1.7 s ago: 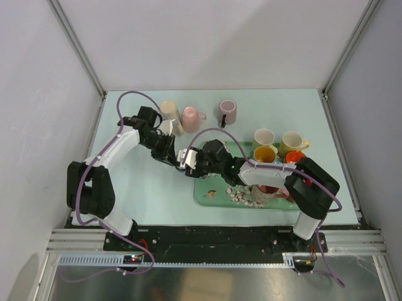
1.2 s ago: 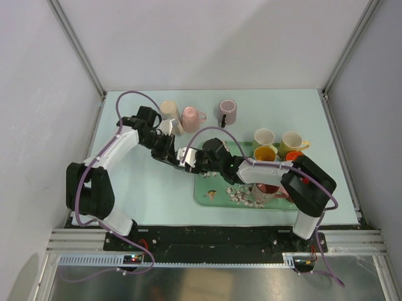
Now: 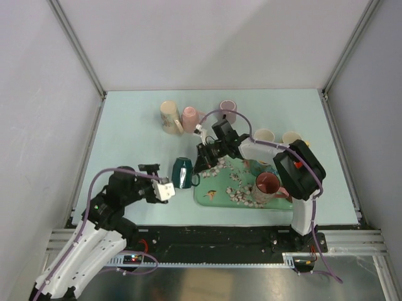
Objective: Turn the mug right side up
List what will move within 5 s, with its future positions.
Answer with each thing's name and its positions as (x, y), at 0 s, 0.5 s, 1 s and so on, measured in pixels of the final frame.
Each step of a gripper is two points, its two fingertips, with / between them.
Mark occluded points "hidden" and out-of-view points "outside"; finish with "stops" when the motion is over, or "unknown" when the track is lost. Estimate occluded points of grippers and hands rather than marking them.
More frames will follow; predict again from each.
dark green mug: (183, 173) (181, 171) (180, 169) (177, 177) (173, 189) (174, 192) (174, 191) (173, 191) stops
robot's left gripper: (160, 165)/(166, 186) (171, 176)/(171, 195) (171, 174)/(171, 177) (168, 170)/(168, 170) (169, 180)/(169, 180) (170, 183)/(170, 183) (169, 166)/(177, 180) (142, 149)/(159, 160) stops
robot's right gripper: (193, 173)/(194, 173) (188, 172)/(189, 172) (188, 173)/(188, 173) (186, 170)/(192, 168) (205, 147)/(209, 135) (210, 181)/(206, 164) (210, 190)/(204, 173) (198, 196)/(192, 180) (191, 196)/(186, 180) (187, 189)/(182, 172) (186, 196)/(181, 185)

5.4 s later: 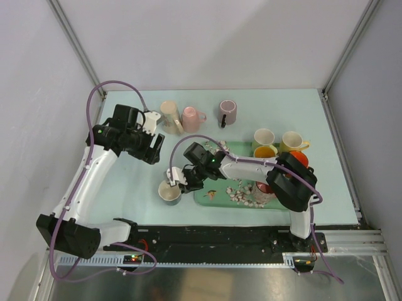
dark green mug: (170, 193) (184, 170) (210, 148) (226, 142) (226, 144) (225, 144) (222, 144) (221, 145) (222, 145) (224, 145) (230, 147)
robot's right gripper: (185, 191)/(184, 189) (195, 178)/(195, 176) (224, 154)/(225, 152) (238, 154)/(239, 152) (238, 152)/(239, 151) (236, 152)/(239, 147) (228, 155)/(233, 144) (222, 154)/(227, 142) (211, 152)/(215, 142) (217, 149)/(217, 149) (226, 150)/(226, 150)

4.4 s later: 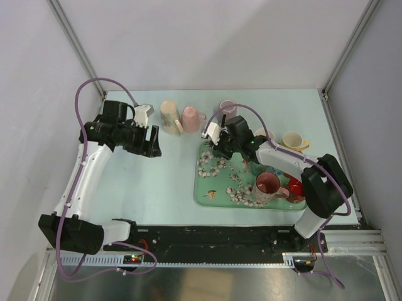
dark green mug: (222, 145) (228, 147) (234, 148) (236, 148) stops
mauve mug with black handle: (227, 113) (227, 113) (227, 113) (227, 113) (227, 113) (227, 113) (226, 114) (221, 118) (212, 126) (206, 129) (206, 129)
robot's left gripper: (144, 149)/(160, 154) (145, 150)/(161, 154) (146, 150)/(162, 154) (146, 150)/(162, 154) (146, 148)/(162, 152) (139, 139)/(156, 145) (132, 143)/(150, 149) (132, 146)/(151, 152) (134, 149)/(152, 156) (157, 141)/(169, 154) (181, 126)/(190, 136)
robot's right gripper: (216, 150)/(217, 147) (224, 149)/(224, 149) (230, 152)/(230, 152) (233, 151)/(233, 150) (228, 144)/(233, 133) (227, 100)/(239, 95) (229, 105)/(239, 101) (213, 118)/(223, 113) (198, 129)/(206, 123) (204, 126)/(212, 120) (239, 128)/(250, 118)

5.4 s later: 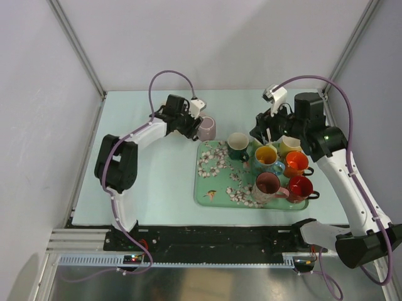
mauve mug with black handle: (206, 129) (206, 129) (199, 132) (168, 159) (138, 176) (140, 177) (143, 176) (141, 175) (141, 175) (141, 175) (154, 169)
robot's left gripper: (189, 126)/(197, 133) (193, 135)/(196, 138) (188, 138)/(190, 139) (160, 155)/(161, 157) (127, 165)/(126, 167) (141, 164)/(141, 170) (153, 168)/(153, 177) (162, 147)/(169, 160) (116, 155)/(134, 158) (122, 162)/(135, 163) (133, 168)/(133, 168)
robot's right gripper: (251, 132)/(262, 123) (252, 134)/(263, 125) (248, 139)/(259, 131) (242, 139)/(252, 132) (240, 144)/(250, 137) (245, 148)/(255, 141) (244, 148)/(255, 141) (244, 148)/(255, 141) (244, 150)/(254, 143) (244, 151)/(255, 145) (248, 151)/(260, 145)

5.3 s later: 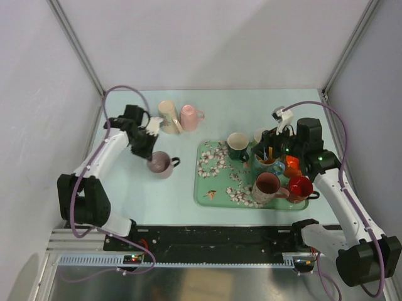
mauve mug with black handle: (161, 165) (206, 157) (231, 166) (235, 171) stops
robot's left gripper: (151, 160)/(151, 160) (200, 149)/(200, 149) (226, 156)/(226, 156) (229, 163)/(229, 163) (229, 158)/(231, 160) (220, 148)/(228, 159) (161, 89)/(182, 101) (178, 92)/(193, 100) (185, 99)/(199, 106) (186, 106)/(200, 113) (187, 110)/(198, 118)
robot's right gripper: (252, 149)/(263, 142) (261, 144)/(273, 138) (272, 135)/(286, 131) (272, 134)/(287, 132) (272, 135)/(286, 132) (271, 135)/(284, 132) (268, 152)/(282, 143) stops

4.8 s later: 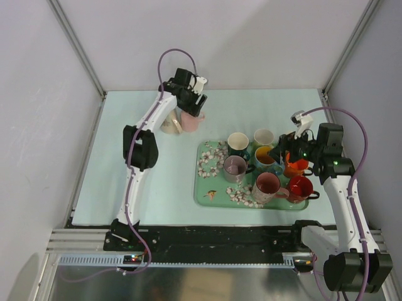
light pink mug: (191, 120) (189, 129) (182, 145) (177, 165) (173, 176) (173, 176) (173, 177) (174, 177) (174, 163) (179, 151) (183, 138)
robot's left gripper: (187, 108)/(199, 116) (186, 118)/(197, 125) (180, 133)/(190, 142) (172, 156)/(182, 164) (158, 134)/(176, 147) (121, 132)/(145, 138) (122, 147)/(139, 149) (111, 140)/(136, 146) (119, 122)/(134, 144) (148, 134)/(151, 153) (171, 131)/(174, 144)
robot's right gripper: (268, 152)/(281, 146) (268, 156)/(281, 150) (267, 159)/(280, 153) (267, 159)/(280, 153) (248, 162)/(258, 150) (195, 178)/(195, 162) (185, 181)/(185, 174) (189, 184)/(189, 182) (187, 153)/(187, 152) (193, 150)/(193, 151) (194, 150)/(193, 150)

